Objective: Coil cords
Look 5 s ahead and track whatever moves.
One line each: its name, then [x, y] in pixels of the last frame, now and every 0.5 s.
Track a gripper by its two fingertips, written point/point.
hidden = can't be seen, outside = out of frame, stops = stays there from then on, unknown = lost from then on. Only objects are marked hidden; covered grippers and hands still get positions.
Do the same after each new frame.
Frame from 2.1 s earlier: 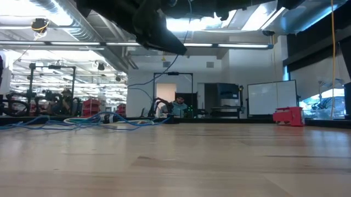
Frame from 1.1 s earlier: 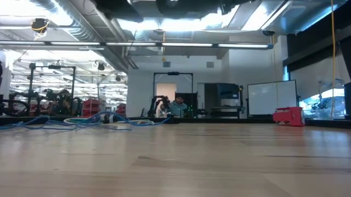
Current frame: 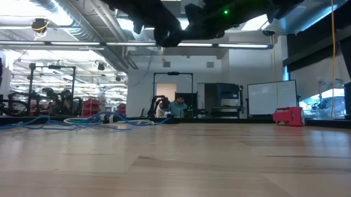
blue cord: [101, 117] [107, 118] [106, 118] [101, 119] [102, 120] [104, 122] [104, 123] [104, 123] [103, 122] [98, 120] [93, 118]
black spool: [168, 34] [165, 15] [166, 13] [166, 16] [166, 16] [167, 16] [167, 16] [166, 15] [166, 14] [164, 11] [161, 13]
robot's left gripper: [178, 26]/[179, 25] [176, 30]/[176, 29] [175, 15]/[176, 12] [163, 17]/[164, 14] [167, 3]/outside [159, 23]/[160, 21] [168, 62]/[171, 60] [178, 74]/[181, 72] [180, 75]/[181, 74] [159, 72]/[159, 72] [134, 26]/[134, 26]
robot's right gripper: [179, 38]/[179, 38] [176, 16]/[177, 16] [178, 21]/[178, 21] [178, 22]/[178, 22] [178, 22]/[178, 22] [178, 23]/[178, 23] [178, 23]/[178, 23] [177, 22]/[177, 22] [176, 21]/[176, 21] [175, 15]/[175, 16] [173, 17]/[173, 17]

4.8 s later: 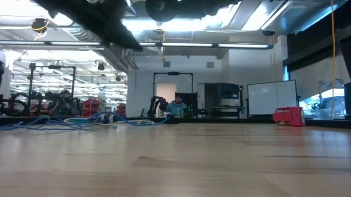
blue cord: [93, 118] [92, 118] [90, 118] [91, 117] [91, 116] [88, 115] [86, 115] [89, 118] [93, 119] [99, 119] [101, 119]
black spool: [161, 8] [162, 20] [163, 33] [163, 18] [164, 2] [165, 6] [166, 9] [167, 11] stops
robot's left gripper: [142, 48]/[142, 48] [134, 7]/[134, 7] [167, 8]/[167, 8] [181, 38]/[181, 38] [179, 43]/[179, 43] [167, 40]/[168, 37] outside [140, 40]/[137, 37] [123, 50]/[122, 51] [145, 26]/[146, 25] [145, 59]/[146, 61]
robot's right gripper: [172, 13]/[172, 13] [176, 34]/[176, 34] [174, 41]/[174, 41] [172, 32]/[172, 32] [175, 7]/[175, 7] [177, 13]/[177, 13] [177, 15]/[177, 15] [177, 16]/[177, 16] stops

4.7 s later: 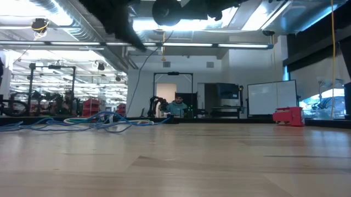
blue cord: [101, 119] [101, 119] [100, 119] [98, 115] [96, 113] [100, 113] [103, 113] [104, 113] [100, 110] [103, 110] [111, 114]
black spool: [167, 12] [167, 12] [167, 14] [165, 26] [165, 35] hidden hidden hidden [175, 13] [172, 18] [166, 27]
robot's left gripper: [145, 49]/[146, 50] [145, 63]/[146, 64] [147, 64]/[147, 64] [136, 22]/[136, 22] [152, 10]/[152, 10] [172, 35]/[172, 35] [170, 39]/[170, 39] [168, 40]/[169, 40] [145, 7]/[145, 7] [151, 12]/[151, 12] [171, 20]/[172, 19]
robot's right gripper: [177, 18]/[178, 18] [177, 18]/[178, 18] [177, 18]/[178, 18] [177, 22]/[177, 22] [173, 40]/[174, 40] [168, 31]/[168, 31] outside outside [186, 6]/[186, 6] [179, 43]/[180, 43] [175, 44]/[175, 44]

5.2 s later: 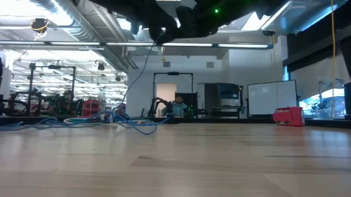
blue cord: [114, 115] [117, 113] [123, 109] [128, 103] [125, 102] [113, 94] [97, 84] [123, 88] [131, 101] [127, 91] [119, 96]
black spool: [163, 31] [171, 11] [175, 0] hidden hidden hidden [175, 27] [174, 25] [174, 14] hidden hidden
robot's left gripper: [175, 24]/[175, 23] [175, 23]/[175, 23] [174, 28]/[174, 28] [173, 31]/[173, 31] [166, 35]/[166, 35] [146, 7]/[146, 6] outside [178, 6]/[179, 5] [182, 25]/[182, 25] [181, 28]/[181, 28] [180, 31]/[181, 31]
robot's right gripper: [173, 37]/[173, 37] [169, 18]/[169, 18] outside outside outside [184, 7]/[184, 7] [179, 41]/[179, 41] [176, 39]/[177, 39] [171, 28]/[172, 28] [164, 2]/[164, 3] outside

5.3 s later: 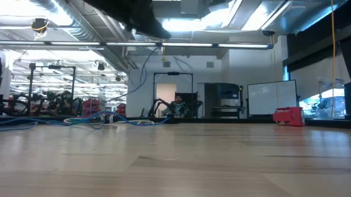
blue cord: [114, 99] [95, 93] [91, 92] [101, 88] [104, 88] [105, 90] [110, 106] [114, 111] [113, 110] [122, 107] [132, 112]
black spool: hidden [171, 14] [170, 23] [167, 26] [165, 15] [165, 2] hidden hidden hidden hidden hidden
robot's left gripper: [168, 38]/[168, 38] [143, 8]/[143, 8] [152, 12]/[152, 12] [169, 13]/[169, 13] [175, 25]/[175, 25] [174, 27]/[174, 27] [172, 33]/[172, 33] [167, 42]/[167, 42] [158, 56]/[158, 56] [156, 58]/[157, 58] [148, 17]/[148, 14]
robot's right gripper: outside [176, 17]/[176, 17] [172, 44]/[173, 44] [171, 40]/[171, 39] [165, 31]/[165, 31] [165, 8]/[165, 8] outside outside outside outside outside

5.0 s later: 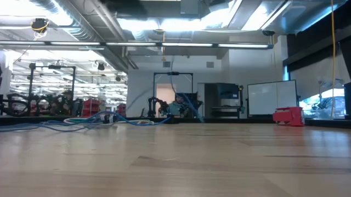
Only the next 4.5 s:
blue cord: [132, 112] [134, 117] [134, 120] [133, 120] [133, 118] [134, 117] [135, 117] [137, 116] [136, 113] [137, 112]
black spool: hidden hidden [167, 8] [164, 6] [161, 3] [161, 2] [161, 2] [160, 3] [163, 1] [166, 1]
robot's left gripper: [148, 17]/[148, 14] [154, 6]/[155, 3] [150, 14]/[150, 12] [152, 3]/outside [154, 4]/[154, 3] [154, 4]/[154, 4] [152, 8]/[152, 8] [151, 7]/[151, 7] [153, 7]/[152, 6] [156, 5]/outside
robot's right gripper: outside [172, 21]/[172, 22] [168, 26]/[168, 26] [160, 24]/[160, 24] [158, 22]/[158, 22] outside/[187, 1] outside outside/[166, 2] [167, 2]/[168, 2] outside

